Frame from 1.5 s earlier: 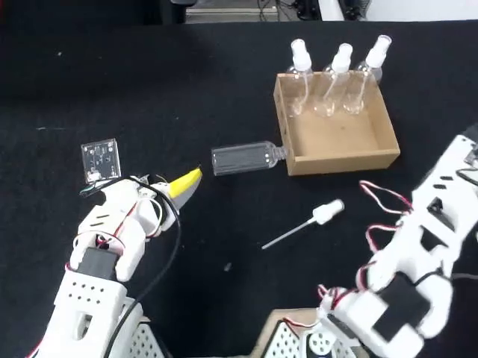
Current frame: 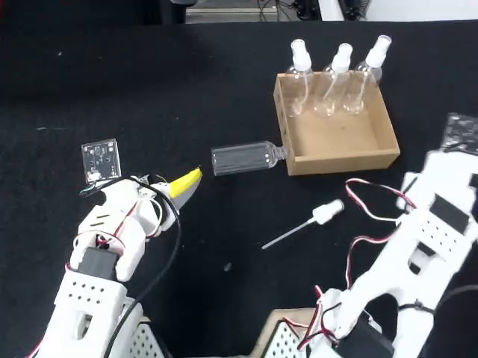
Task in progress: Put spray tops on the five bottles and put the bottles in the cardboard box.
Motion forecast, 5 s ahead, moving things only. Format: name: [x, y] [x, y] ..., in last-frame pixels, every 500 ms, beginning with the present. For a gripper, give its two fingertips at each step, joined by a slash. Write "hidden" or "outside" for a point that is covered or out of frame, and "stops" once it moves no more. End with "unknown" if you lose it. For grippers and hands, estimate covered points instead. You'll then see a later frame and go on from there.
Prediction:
clear plastic bottle: hidden hidden [437, 183] [437, 183] [436, 184] [435, 185] [432, 185] [422, 176] [416, 175] hidden hidden
left gripper: [153, 175]/[199, 169] [119, 175]/[164, 157] [91, 176]/[135, 148] stops
right gripper: [441, 186]/[456, 194] [335, 185]/[349, 186] [253, 184]/[269, 179] [266, 184]/[295, 174] [344, 187]/[378, 176] [440, 189]/[474, 181] [430, 191]/[465, 174] [426, 193]/[447, 162] [420, 193]/[429, 158] [412, 201]/[420, 169] [420, 209]/[429, 177]

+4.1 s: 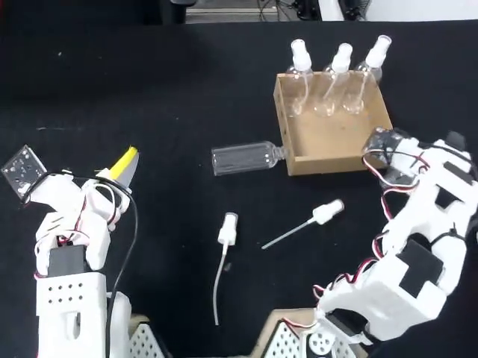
clear plastic bottle: [415, 175] hidden hidden hidden hidden hidden [397, 230] [407, 206] [410, 192] [403, 186] [365, 161]
white spray top with tube: [224, 257] [224, 257] [224, 257] [224, 257] [224, 257] [224, 257] [224, 257] [224, 257] [222, 257] [206, 250] [176, 215]
left gripper: [91, 176]/[135, 148] [91, 176]/[135, 148] [91, 176]/[135, 148] [92, 176]/[136, 148] [96, 176]/[140, 150] [100, 176]/[145, 152] [123, 186]/[166, 171] [176, 212]/[214, 216] [215, 225]/[244, 238] [217, 218]/[234, 224] [184, 180]/[201, 185]
right gripper: [418, 192]/[426, 158] [411, 204]/[418, 172] [418, 209]/[431, 180] [410, 214]/[439, 196] [402, 230]/[424, 207] [393, 246]/[409, 217] [390, 244]/[405, 215] [393, 215]/[419, 193] [392, 198]/[425, 181] [384, 190]/[420, 175] [341, 155]/[386, 150]

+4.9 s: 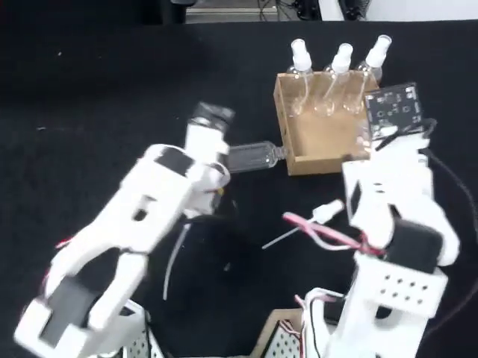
clear plastic bottle: [377, 161] [318, 158] [258, 155] [258, 155] [258, 155] [258, 155] [261, 155] [261, 155] [403, 140] [444, 133] [426, 118]
white spray top with tube: [183, 233] [149, 140] [116, 46] [203, 55] [215, 58] [223, 71] [253, 106] [247, 135] [415, 112] [458, 112] [441, 88]
left gripper: [197, 199]/[213, 205] [130, 105]/[153, 103] [62, 11]/[94, 1] [173, 7]/[204, 5] [189, 10]/[219, 9] [198, 18]/[228, 20] [243, 60]/[270, 66] [211, 81]/[265, 97] [146, 107]/[192, 108] [155, 134]/[195, 131] [159, 145]/[196, 140]
right gripper: [353, 156]/[398, 151] [293, 153]/[336, 142] [233, 149]/[273, 133] [233, 149]/[273, 133] [233, 149]/[273, 133] [233, 149]/[273, 133] [235, 149]/[275, 133] [235, 149]/[275, 133] [379, 112]/[427, 125] [425, 109]/[463, 125] [408, 97]/[446, 110]

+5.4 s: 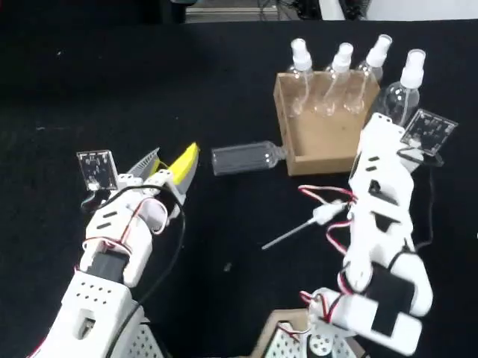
clear plastic bottle: [397, 110] [379, 120] [375, 122] [377, 124] [379, 125] [380, 127] [382, 130] stops
white spray top with tube: [410, 82] [388, 92] [383, 95] [385, 98] [386, 100] [387, 104] [388, 110] stops
left gripper: [159, 148]/[196, 143] [159, 148]/[196, 143] [159, 148]/[196, 143] [159, 148]/[196, 143] [159, 148]/[196, 143] [159, 148]/[196, 143] [159, 148]/[196, 143] [156, 148]/[193, 144] [151, 148]/[189, 145] [113, 155]/[150, 147] [59, 170]/[93, 156]
right gripper: [380, 92]/[415, 104] [363, 101]/[397, 110] [359, 103]/[393, 113] [361, 105]/[396, 114] [364, 107]/[399, 116] [366, 103]/[403, 114] [369, 97]/[406, 109] [370, 95]/[410, 110] [371, 95]/[414, 112] [319, 114]/[362, 119] [237, 143]/[273, 142]

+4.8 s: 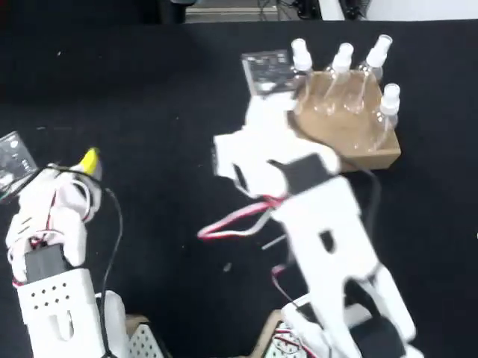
clear plastic bottle: [247, 158] hidden [247, 166] hidden hidden [250, 184] [251, 187] [284, 193] [364, 197] [380, 217] [332, 218]
white spray top with tube: [311, 221] [311, 221] [311, 221] [311, 221] [311, 221] [311, 221] [311, 221] [311, 221] [311, 221] [301, 218] [286, 212]
left gripper: [60, 164]/[95, 148] [58, 179]/[91, 167] [58, 179]/[91, 167] [60, 181]/[93, 170] [60, 181]/[93, 170] [60, 181]/[93, 170] [60, 181]/[93, 170] [72, 181]/[105, 174] [111, 185]/[141, 187] [175, 206]/[197, 221] [181, 211]/[201, 227]
right gripper: [240, 144]/[281, 130] [232, 142]/[262, 160] [235, 147]/[263, 173] [230, 166]/[263, 169] [230, 170]/[267, 174] [235, 167]/[270, 185] [234, 177]/[268, 184] [268, 190]/[301, 183] [350, 203]/[382, 189] [365, 224]/[395, 206] [320, 229]/[345, 204]

